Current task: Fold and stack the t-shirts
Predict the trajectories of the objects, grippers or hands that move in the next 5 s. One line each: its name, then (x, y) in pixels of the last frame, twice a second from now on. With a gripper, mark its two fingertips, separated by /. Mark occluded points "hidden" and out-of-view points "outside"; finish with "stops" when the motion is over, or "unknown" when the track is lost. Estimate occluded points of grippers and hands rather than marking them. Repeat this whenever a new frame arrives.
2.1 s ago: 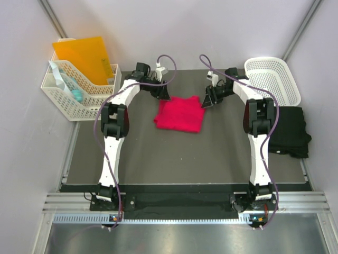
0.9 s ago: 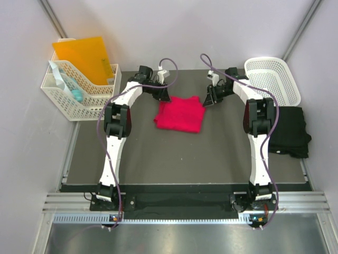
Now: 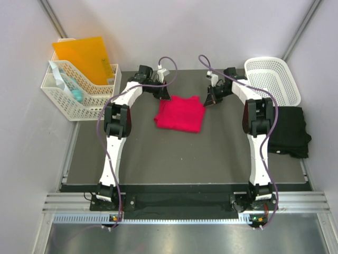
robot's left gripper: (172, 99)/(172, 99) (171, 97)/(171, 97) (167, 95)/(167, 95) (166, 95)/(166, 95) (165, 96)/(165, 96) (162, 96)/(162, 96) (157, 97)/(160, 98) (147, 89)/(150, 91) (139, 91)/(142, 94) (119, 94)/(127, 99) (113, 92)/(123, 97)
robot's right gripper: (203, 107)/(203, 107) (200, 105)/(200, 105) (201, 102)/(201, 102) (199, 95)/(199, 95) (197, 95)/(197, 95) (197, 96)/(197, 96) (192, 102)/(199, 95) (198, 94)/(205, 85) (196, 103)/(199, 94) (185, 108)/(190, 91) (176, 124)/(175, 107)

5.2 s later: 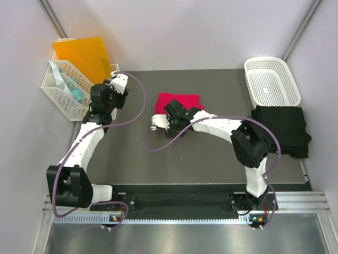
red t-shirt: (178, 111) (178, 111) (178, 111) (178, 111) (179, 115) (193, 106) (210, 93) (228, 81) (245, 80) (263, 83) (277, 90)
robot's left gripper: (112, 91)/(123, 96) (112, 88)/(123, 92) (110, 85)/(121, 90) (99, 83)/(111, 87) (96, 82)/(108, 86) (98, 81)/(110, 85) (99, 81)/(111, 85) stops
robot's right gripper: (179, 131)/(179, 115) (179, 134)/(178, 118) (176, 127)/(176, 114) (177, 126)/(177, 117) (180, 126)/(180, 126) (185, 127)/(185, 127) (197, 95)/(197, 94) (224, 67)/(224, 67) (268, 56)/(268, 56) (269, 64)/(270, 64) (293, 66)/(293, 65)

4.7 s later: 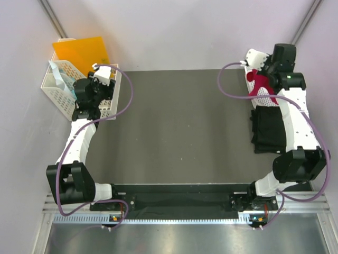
red t-shirt: (271, 85) (283, 96) (290, 99) (288, 90) (289, 77) (289, 88) (283, 106) (281, 111) (280, 113) stops
robot's left gripper: (101, 81)/(112, 85) (101, 81)/(113, 85) (103, 83)/(115, 87) (104, 83)/(115, 88) (105, 81)/(116, 86) (105, 78)/(116, 84) (110, 73)/(121, 80) (111, 74)/(122, 81) (112, 74)/(123, 81) (112, 74)/(123, 81) (117, 74)/(127, 81)
robot's right gripper: (280, 66)/(280, 66) (296, 76)/(296, 76) (302, 89)/(302, 88) (296, 76)/(296, 76) (299, 60)/(299, 60) (301, 77)/(301, 77) (287, 102)/(287, 102) (277, 127)/(277, 127) (278, 136)/(281, 130) (268, 147)/(274, 134) (281, 115)/(281, 115)

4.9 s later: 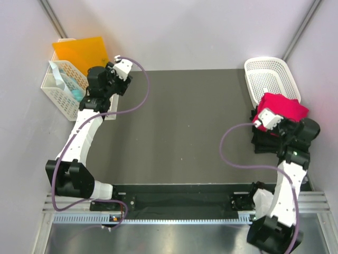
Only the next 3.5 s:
robot's left gripper: (116, 74)/(127, 81) (118, 71)/(129, 79) (119, 72)/(129, 79) (119, 69)/(130, 76) (119, 70)/(130, 76) (119, 71)/(130, 78) (126, 75)/(141, 87) (124, 86)/(140, 94)
robot's right gripper: (281, 116)/(281, 116) (279, 120)/(279, 120) (277, 124)/(277, 124) (289, 107)/(289, 107) (289, 111)/(289, 111) (289, 95)/(291, 94) (247, 96)/(265, 82) (237, 106)/(254, 96)

